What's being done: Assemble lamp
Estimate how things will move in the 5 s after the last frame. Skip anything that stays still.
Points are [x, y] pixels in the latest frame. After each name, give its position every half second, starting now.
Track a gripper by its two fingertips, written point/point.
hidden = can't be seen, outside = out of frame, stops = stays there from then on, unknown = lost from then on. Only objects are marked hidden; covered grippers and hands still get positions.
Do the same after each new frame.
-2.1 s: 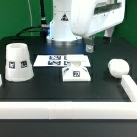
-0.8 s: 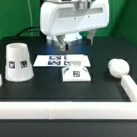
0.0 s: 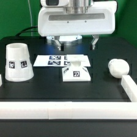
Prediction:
white lamp base: [76, 70] [76, 70] [76, 70] [76, 70] [76, 70] [85, 76] [97, 85] [105, 90] [109, 91] [114, 93] [115, 94]
gripper: [64, 50]/[88, 49] [64, 56]/[87, 55] [64, 62]/[87, 61] [67, 62]/[84, 61] [67, 62]/[84, 61] [74, 68]/[93, 67] [87, 77]/[108, 75] [100, 83]/[121, 81] [105, 86]/[127, 83] [102, 86]/[129, 82] [98, 72]/[124, 69]

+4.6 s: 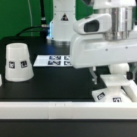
white lamp bulb: [119, 68] [119, 68] [119, 68] [119, 68] [119, 68] [119, 68] [119, 68] [119, 68] [119, 68] [114, 54] [114, 49]
gripper: [100, 83]/[128, 80] [98, 69]/[123, 67] [111, 63]/[136, 61] [106, 62]/[131, 61] [108, 60]/[132, 59] [106, 62]/[129, 61] [107, 68]/[130, 67] [108, 71]/[130, 71] [110, 71]/[128, 71] [105, 61]/[124, 59] [104, 50]/[125, 48]

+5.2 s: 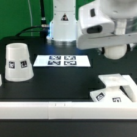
white lamp bulb: [115, 48] [115, 38] [113, 43] [114, 44] [116, 48] [117, 52] [118, 57] [118, 59] stops
gripper: [106, 53]/[127, 50] [103, 41]/[127, 36] [102, 44]/[127, 40] [101, 43]/[127, 39] [103, 44]/[130, 41] [105, 49]/[131, 45] [105, 54]/[131, 50] [106, 56]/[131, 53] [103, 57]/[134, 53] [103, 48]/[135, 44] [103, 47]/[134, 42]

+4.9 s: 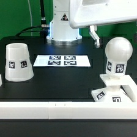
gripper: [103, 46]/[134, 42] [106, 49]/[136, 44] [104, 56]/[133, 52] [106, 57]/[130, 53] [106, 57]/[131, 53] [108, 55]/[133, 56] [112, 54]/[133, 57] [115, 53]/[133, 58] [113, 52]/outside [109, 54]/outside [105, 55]/[135, 53]

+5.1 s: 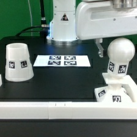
white lamp bulb: [120, 60] [120, 60] [120, 60] [119, 60] [119, 60] [118, 60] [117, 60] [117, 60] [117, 60] [119, 61] [121, 60]
gripper: [106, 55]/[136, 52] [111, 57]/[134, 51] [114, 58]/[129, 50] [117, 59]/[123, 51] [117, 59]/[122, 51] [110, 58]/[124, 52] [106, 57]/[129, 53] [104, 56]/[130, 54] [106, 54]/[130, 57] [112, 53]/[129, 59] [117, 52]/[129, 59]

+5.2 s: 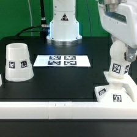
white lamp base: [116, 91] [114, 91] [114, 92] [114, 93] stops
white lamp bulb: [121, 60] [115, 61] [117, 61] [116, 62] stops
gripper: [119, 52]/[129, 59] [117, 52]/[134, 59] [112, 54]/outside [104, 56]/[136, 55] [104, 57]/[132, 52] [106, 59]/[127, 52] [113, 60]/[122, 51] [117, 61]/[114, 52] [126, 61]/[111, 52] [123, 60]/[112, 53] [117, 60]/[116, 53]

